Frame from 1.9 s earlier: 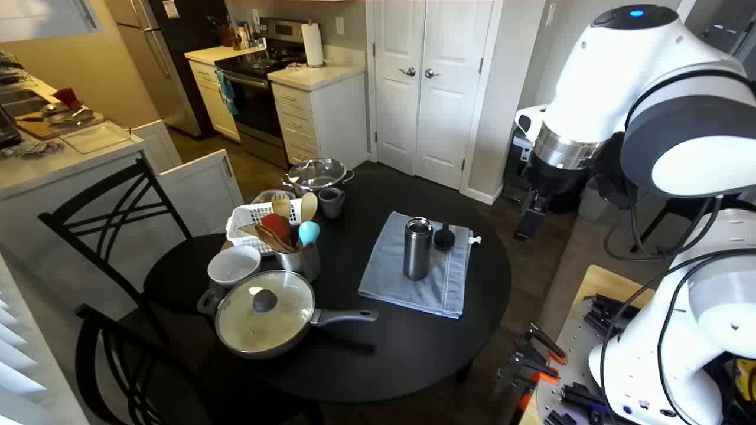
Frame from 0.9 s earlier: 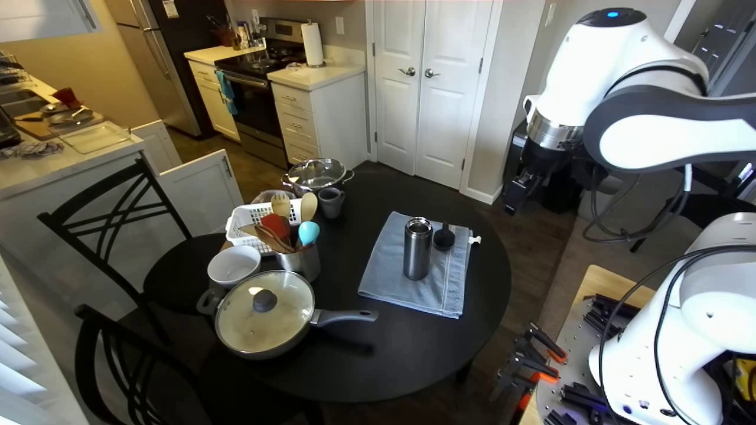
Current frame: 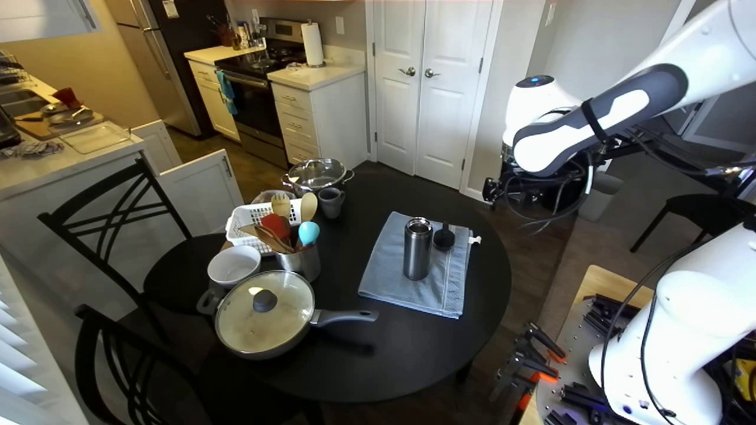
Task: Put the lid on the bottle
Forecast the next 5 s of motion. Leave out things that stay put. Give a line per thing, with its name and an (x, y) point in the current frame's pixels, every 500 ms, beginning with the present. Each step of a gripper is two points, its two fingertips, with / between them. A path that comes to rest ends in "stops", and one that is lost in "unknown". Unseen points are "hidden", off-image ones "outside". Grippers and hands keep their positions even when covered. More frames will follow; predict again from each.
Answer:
black bottle lid: (444, 237) (444, 237) (444, 237) (444, 237) (444, 237) (444, 237) (444, 237) (443, 237) (443, 237) (441, 226) (441, 208)
gripper: (526, 207)/(494, 210) (517, 208)/(485, 208) (503, 206)/(473, 201) (492, 234)/(468, 224) (477, 229)/(453, 220) (461, 230)/(438, 223) (455, 228)/(433, 222) (454, 230)/(436, 227) (448, 230)/(442, 229) (448, 225)/(442, 224) (449, 195)/(443, 193)

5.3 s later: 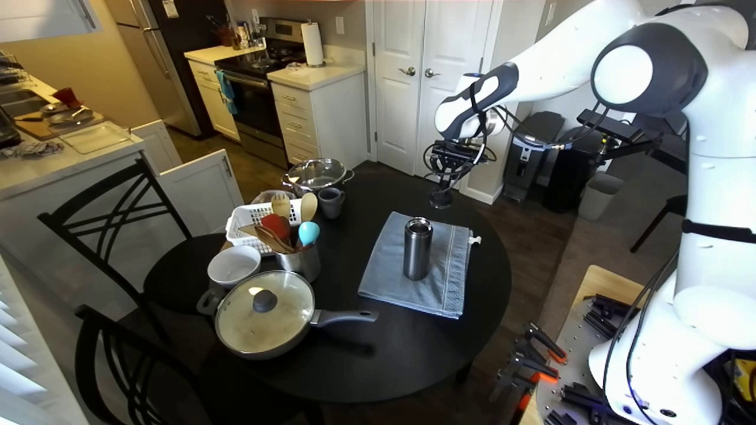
black bottle lid: (441, 197) (425, 194) (419, 198) (424, 206) (427, 212) (421, 219) (417, 216) (416, 214) (418, 216) stops
gripper: (447, 187)/(441, 185) (433, 181)/(426, 179) (420, 188)/(412, 186) (431, 193)/(424, 192) (434, 198)/(427, 197) (426, 208)/(418, 208) (421, 204)/(414, 204) (421, 203)/(414, 203) (421, 203)/(414, 203) (424, 209)/(417, 209) (428, 208)/(417, 209)

